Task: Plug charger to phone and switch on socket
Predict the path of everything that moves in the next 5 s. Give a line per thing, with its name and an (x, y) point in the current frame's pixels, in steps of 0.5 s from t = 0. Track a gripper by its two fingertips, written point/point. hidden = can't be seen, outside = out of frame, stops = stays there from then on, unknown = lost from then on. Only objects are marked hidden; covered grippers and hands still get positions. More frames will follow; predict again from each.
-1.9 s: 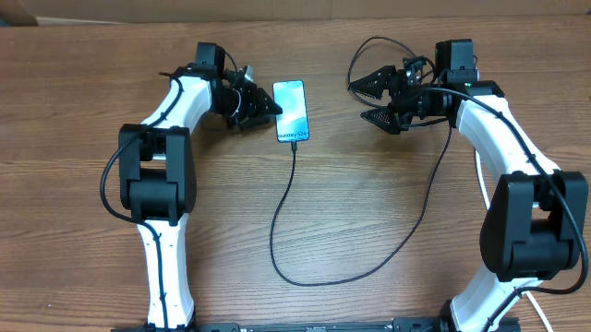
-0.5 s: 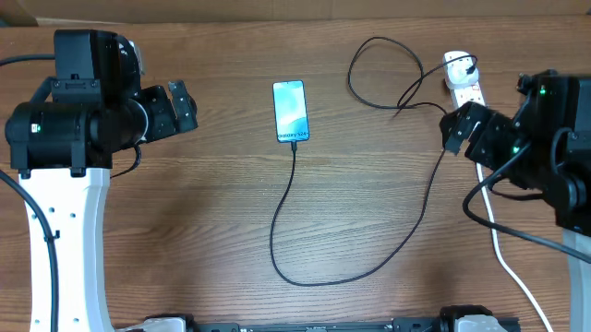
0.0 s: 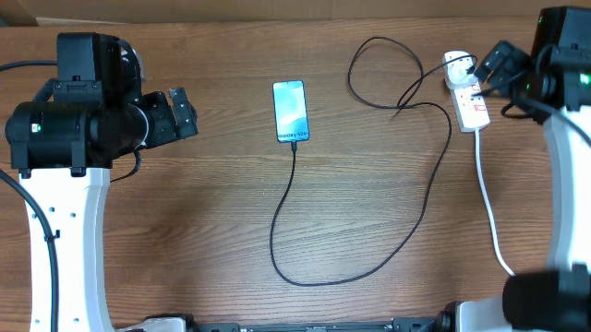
robot's right gripper: (489, 68)/(533, 99) (502, 74)/(539, 103) (491, 82)/(526, 108) (488, 84)/(522, 110) (481, 83)/(512, 110) (483, 86)/(513, 113) (480, 88)/(510, 115) (480, 88)/(510, 114) (477, 92)/(507, 118) stops

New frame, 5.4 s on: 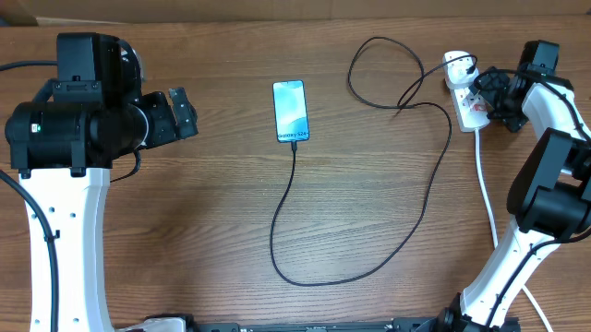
robot's right gripper: (475, 89)/(503, 116) (474, 90)/(502, 117) (478, 88)/(507, 115) (484, 82)/(513, 109) (480, 86)/(509, 113) (476, 88)/(504, 115) stops

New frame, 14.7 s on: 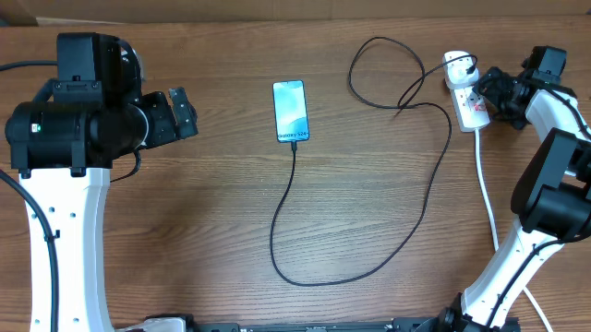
robot's right gripper: (476, 87)/(505, 111) (475, 88)/(505, 112) (474, 90)/(503, 114) (470, 92)/(500, 116) (521, 59)/(557, 89) (543, 88)/(584, 129) (515, 170)/(559, 213) (502, 179)/(544, 221) (502, 179)/(544, 221) (510, 148)/(563, 179) (460, 164)/(516, 169)

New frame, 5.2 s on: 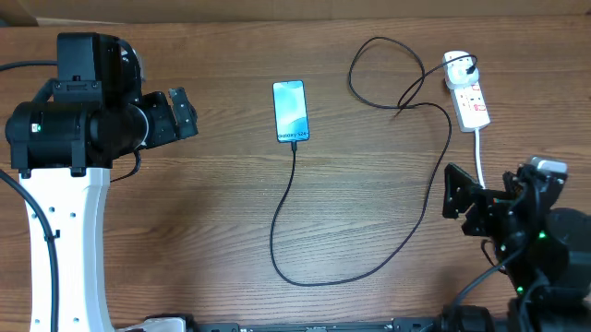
robot's right gripper: (448, 169)/(501, 174) (430, 181)/(478, 180) (422, 184)/(472, 176) (426, 182)/(476, 175) (427, 185)/(474, 183) (428, 186)/(478, 183) stops

